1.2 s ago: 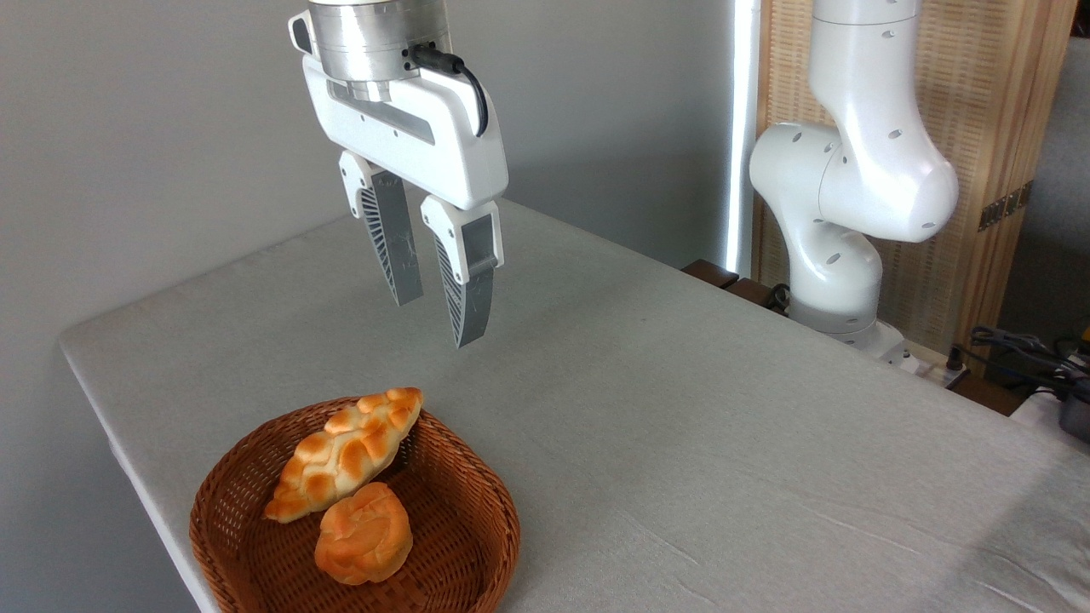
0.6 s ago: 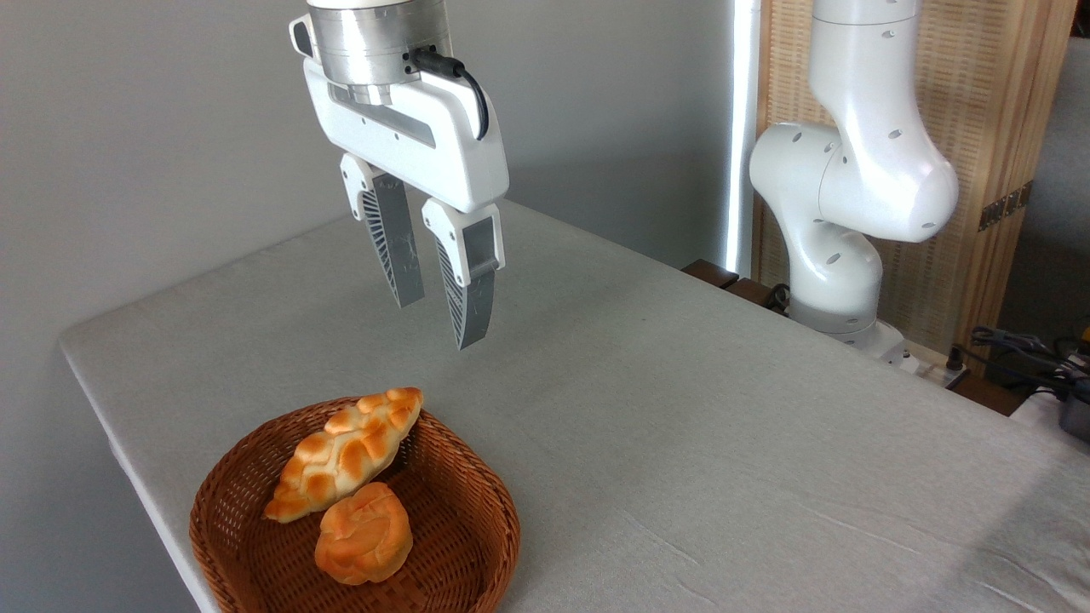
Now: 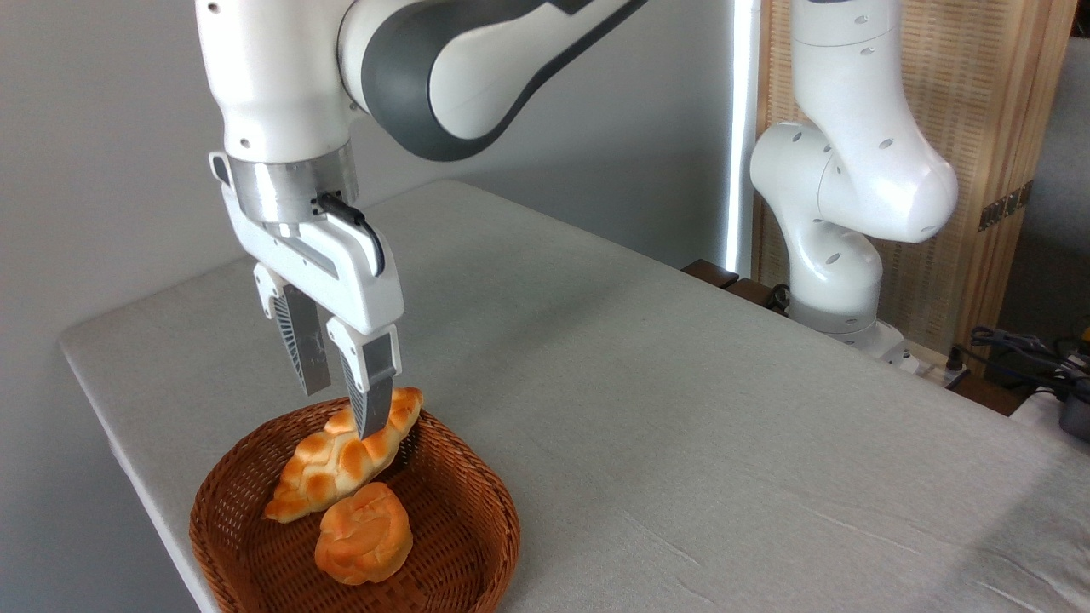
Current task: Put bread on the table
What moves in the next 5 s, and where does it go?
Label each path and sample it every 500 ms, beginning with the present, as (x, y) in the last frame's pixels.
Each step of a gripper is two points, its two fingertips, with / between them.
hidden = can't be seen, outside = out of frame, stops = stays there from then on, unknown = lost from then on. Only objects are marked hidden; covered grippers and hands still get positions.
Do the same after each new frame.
long braided bread: (344, 453) (341, 458) (340, 459) (339, 459) (338, 461) (337, 463) (336, 461) (313, 419) (434, 330) (518, 332) (526, 348)
robot gripper: (318, 392)/(371, 434) (284, 439)/(349, 480) (296, 437)/(352, 479) (307, 434)/(355, 479) (315, 436)/(351, 473) (322, 443)/(342, 463) (324, 441)/(342, 460) (301, 400)/(315, 414) (419, 315)/(433, 329) (501, 320)/(513, 334) (496, 326)/(516, 344)

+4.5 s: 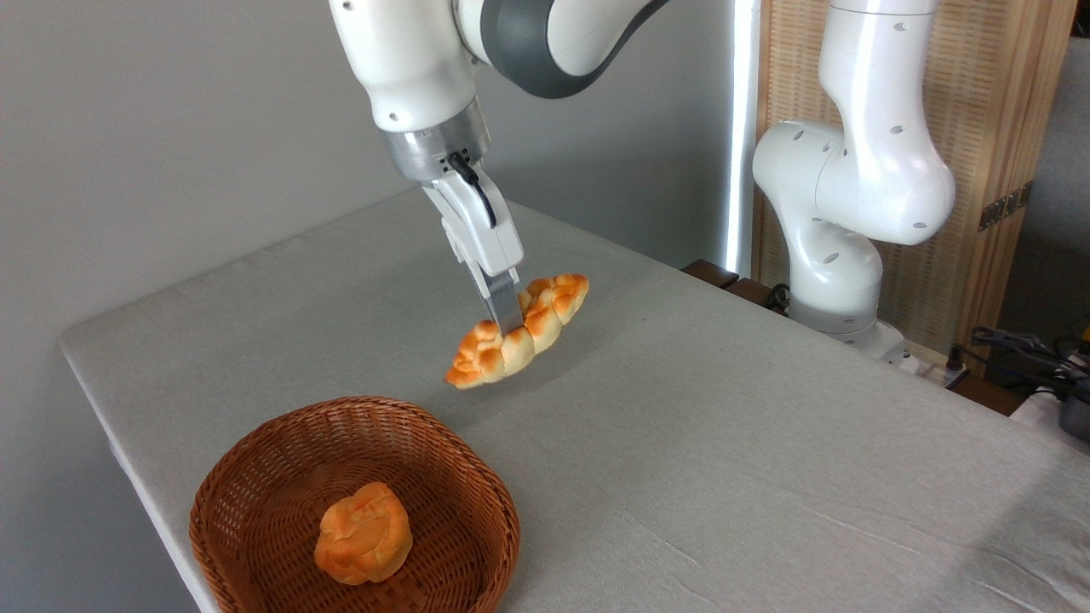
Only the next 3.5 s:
long braided bread: (518, 332) (526, 348) (534, 365) (536, 378) stops
robot gripper: (501, 320)/(513, 334) (496, 326)/(516, 344) (491, 331)/(520, 354) (477, 327)/(518, 359) (427, 301)/(481, 338) (386, 283)/(450, 324) (393, 290)/(453, 330) (409, 295)/(467, 334)

